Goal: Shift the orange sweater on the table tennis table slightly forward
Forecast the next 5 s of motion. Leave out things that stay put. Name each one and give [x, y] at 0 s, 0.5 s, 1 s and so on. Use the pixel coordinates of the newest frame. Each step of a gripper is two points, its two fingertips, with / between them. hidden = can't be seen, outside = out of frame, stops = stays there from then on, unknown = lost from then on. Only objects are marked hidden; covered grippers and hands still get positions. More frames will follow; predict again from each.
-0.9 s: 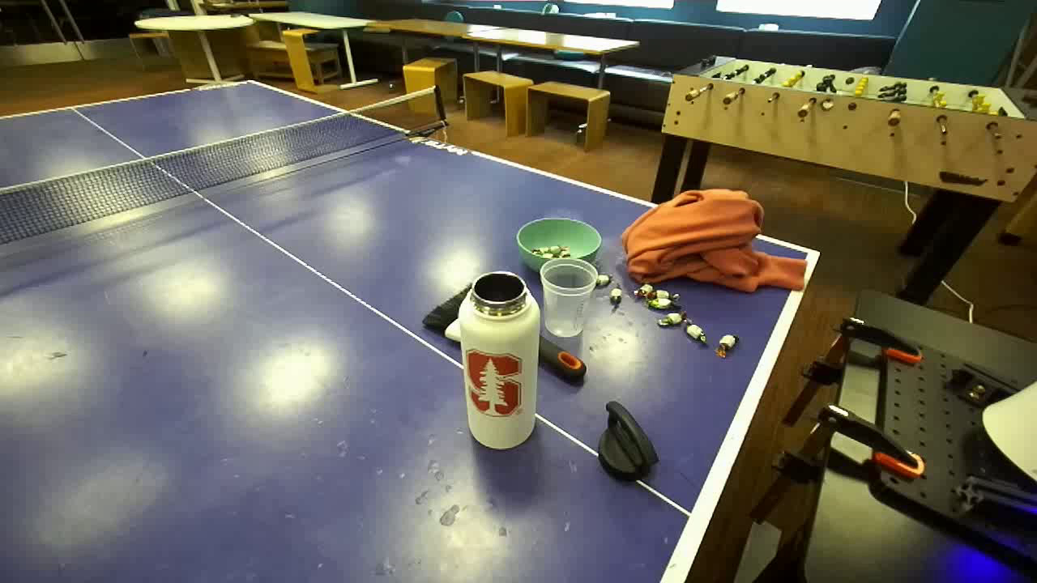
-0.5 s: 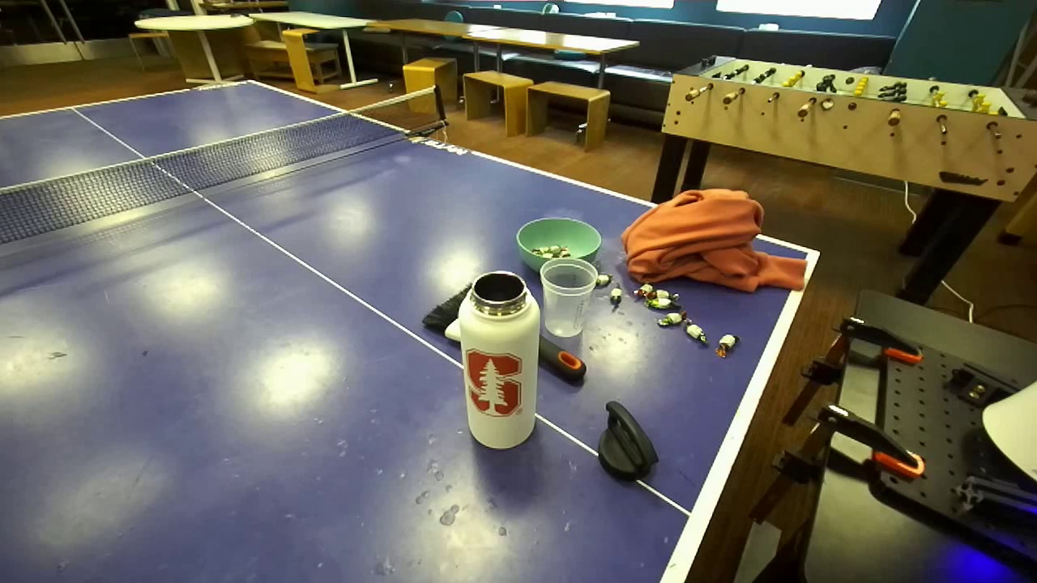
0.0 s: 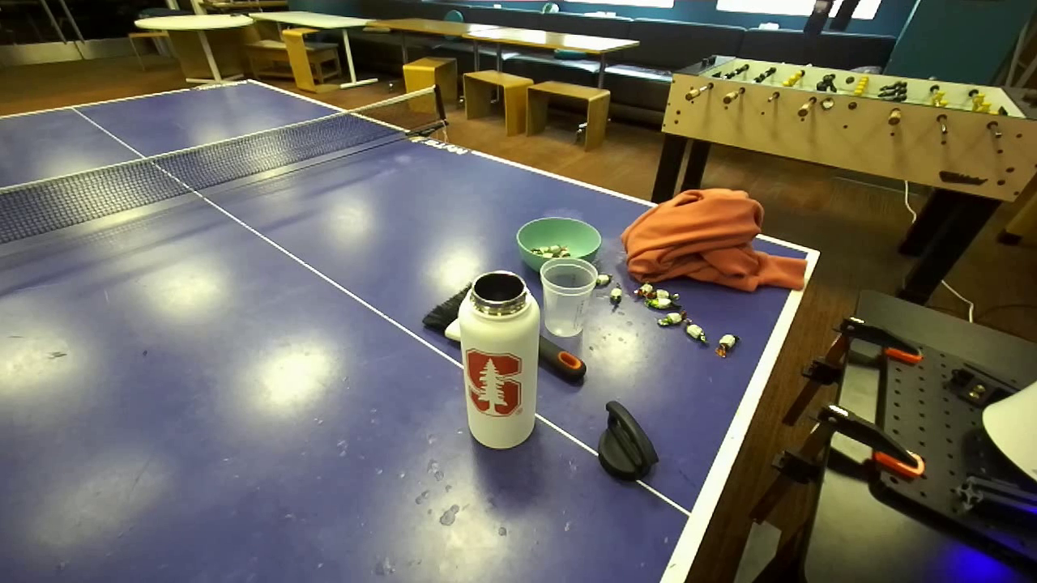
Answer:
orange sweater: [700, 241] [700, 241] [700, 241] [700, 241] [701, 241] [702, 241] [702, 238] [693, 220] [669, 203] [665, 201] [655, 202]
gripper: [833, 27]/[811, 31] [811, 118]/[780, 122] [807, 123]/[776, 125] [770, 173]/[731, 169] [767, 210]/[726, 208] [753, 213]/[732, 212] [744, 208]/[735, 208] [718, 155]/[710, 154] [676, 128]/[669, 125] [674, 129]/[667, 127] [644, 141]/[637, 138]

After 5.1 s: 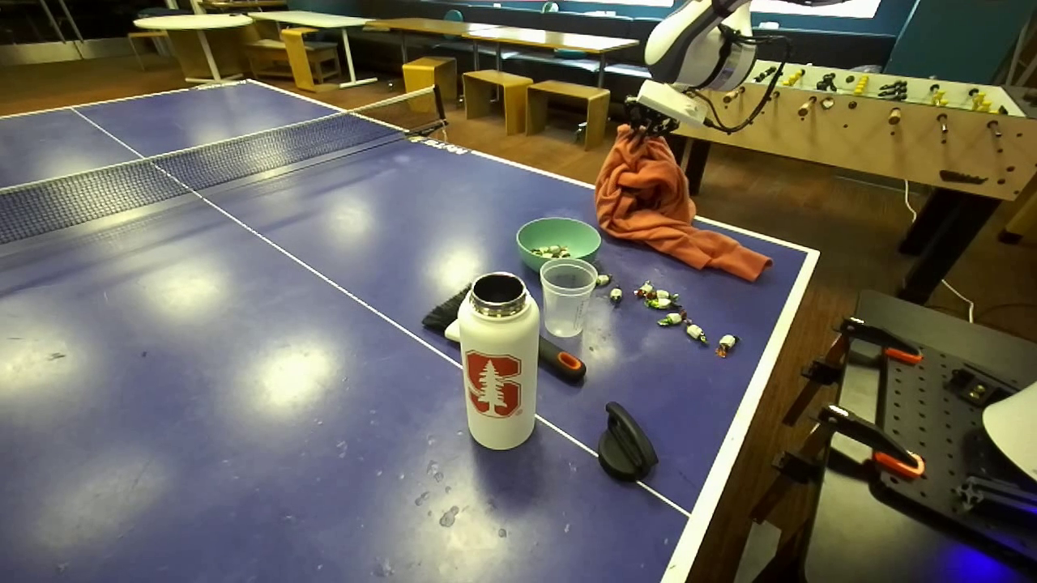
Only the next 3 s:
orange sweater: [653, 202] [610, 181] [580, 168] [577, 171] [578, 179] [578, 193] [578, 193]
gripper: [639, 141]/[633, 138] [608, 116]/[602, 112] [576, 104]/[571, 100] [582, 110]/[576, 106] [589, 120]/[582, 117] [600, 119]/[578, 110] [608, 108]/[572, 93]

